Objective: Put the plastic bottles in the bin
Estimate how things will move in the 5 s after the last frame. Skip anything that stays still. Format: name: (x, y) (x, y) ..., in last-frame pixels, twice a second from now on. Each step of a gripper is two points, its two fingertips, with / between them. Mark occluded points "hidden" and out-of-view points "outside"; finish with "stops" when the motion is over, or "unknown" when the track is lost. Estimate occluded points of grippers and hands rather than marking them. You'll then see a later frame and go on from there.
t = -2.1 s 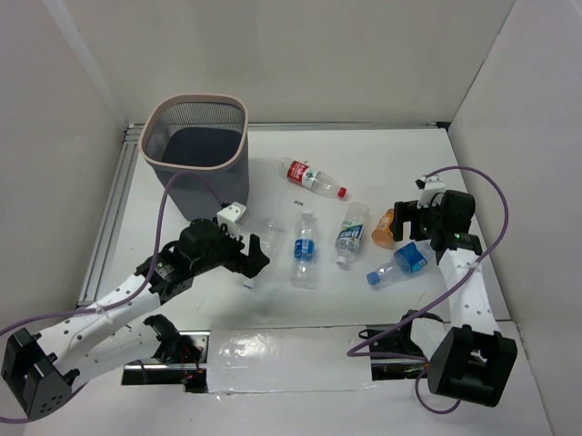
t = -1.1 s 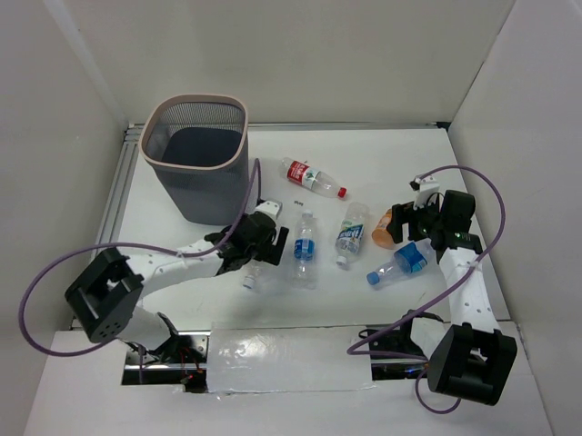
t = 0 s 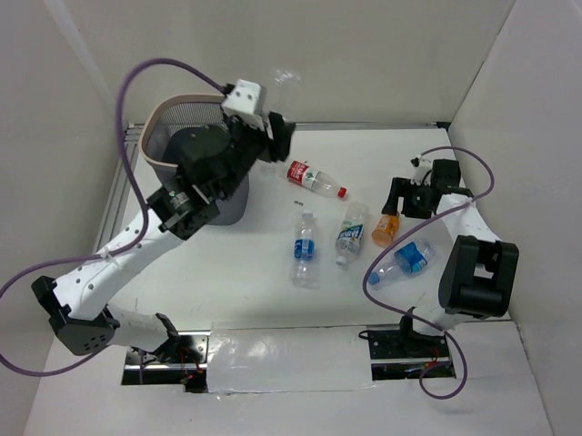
clear unlabelled bottle: (277, 118) hidden (206, 181) (206, 181) (206, 181) (206, 181) (206, 181) (206, 181) (206, 181) (206, 181) hidden
small orange bottle: (387, 228) (387, 228) (388, 229) (376, 198) (292, 94) (224, 117) (223, 168) (226, 181) stops
blue-label bottle with white cap: (305, 250) (305, 250) (305, 250) (305, 250) (305, 250) (305, 250) (305, 250) (305, 249) (311, 228) (309, 196) (214, 88)
robot's left gripper: (266, 114)/(293, 122) (171, 93)/(197, 86) (188, 101)/(224, 98) (277, 202)/(307, 218) (277, 252)/(305, 267) (269, 268)/(296, 282) (282, 266)/(309, 281) (304, 257)/(331, 269) (299, 258)/(319, 265) (301, 211)/(324, 219) (216, 115)/(242, 111)
robot's right gripper: (383, 211)/(405, 214) (382, 214)/(405, 218) (377, 226)/(398, 231) (385, 193)/(402, 195) (291, 100)/(305, 86) (212, 121)/(222, 104) (235, 103)/(254, 82) (343, 161)/(366, 149) (373, 189)/(398, 181) (387, 197)/(387, 197) (371, 210)/(393, 205)

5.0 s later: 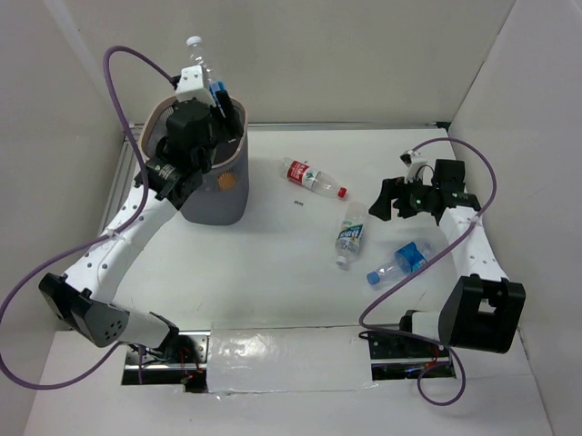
blue-label bottle with white cap: (213, 86) (200, 164) hidden (209, 180) stops
green-and-blue-label bottle: (351, 234) (351, 234) (348, 233) (348, 201) (302, 124) (223, 101) (209, 158) (207, 169) stops
blue-label bottle with blue cap: (403, 263) (403, 263) (403, 263) (403, 263) (403, 263) (403, 263) (403, 263) (403, 263) (404, 262) (401, 260) (390, 256)
robot's left gripper: (211, 117)/(237, 112) (179, 125)/(212, 116) (259, 165)/(291, 179) (277, 261)/(303, 280) (277, 287)/(301, 305) (278, 293)/(302, 312) (296, 285)/(317, 309) (357, 269)/(372, 298) (383, 263)/(398, 292) (374, 256)/(388, 275) (370, 263)/(376, 270)
robot's right gripper: (370, 210)/(392, 205) (351, 222)/(374, 218) (338, 227)/(362, 227) (340, 222)/(357, 221) (312, 107)/(327, 92) (192, 108)/(203, 88) (242, 77)/(264, 55) (414, 147)/(436, 144) (459, 191)/(482, 195) (449, 196)/(470, 197) (442, 203)/(461, 202)

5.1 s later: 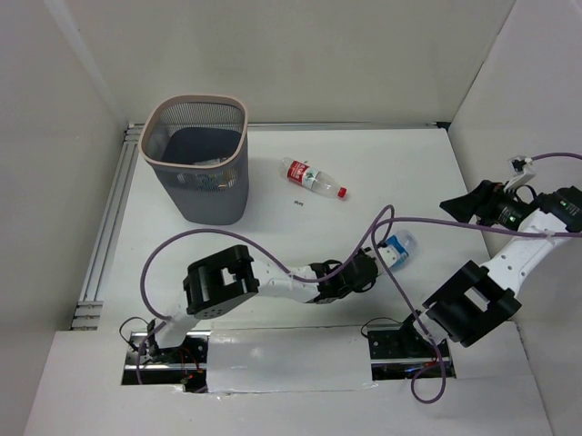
blue-label bottle with blue cap: (387, 255) (351, 231) (310, 155) (251, 123) (209, 152) (206, 150) (206, 150) (206, 150) (206, 150) (206, 152) (197, 155)
red-label bottle with red cap: (312, 178) (312, 178) (312, 178) (312, 178) (312, 178) (312, 178) (312, 178) (317, 156) (275, 105) (202, 95) (192, 134)
robot's left gripper: (364, 264)/(369, 271) (330, 263)/(335, 269) (298, 177)/(307, 182) (200, 126)/(210, 125) (178, 125)/(214, 123) (237, 167)/(268, 186) (252, 276)/(277, 292) (255, 278)/(281, 291) (264, 277)/(290, 292) (260, 276)/(285, 291) (259, 277)/(285, 292)
robot's right gripper: (441, 203)/(460, 202) (384, 195)/(400, 193) (397, 188)/(411, 186) (377, 194)/(391, 189) (360, 194)/(381, 184) (329, 182)/(346, 166) (300, 182)/(315, 164) (312, 179)/(319, 170) (260, 96)/(268, 79) (187, 107)/(194, 91) (183, 115)/(201, 89)

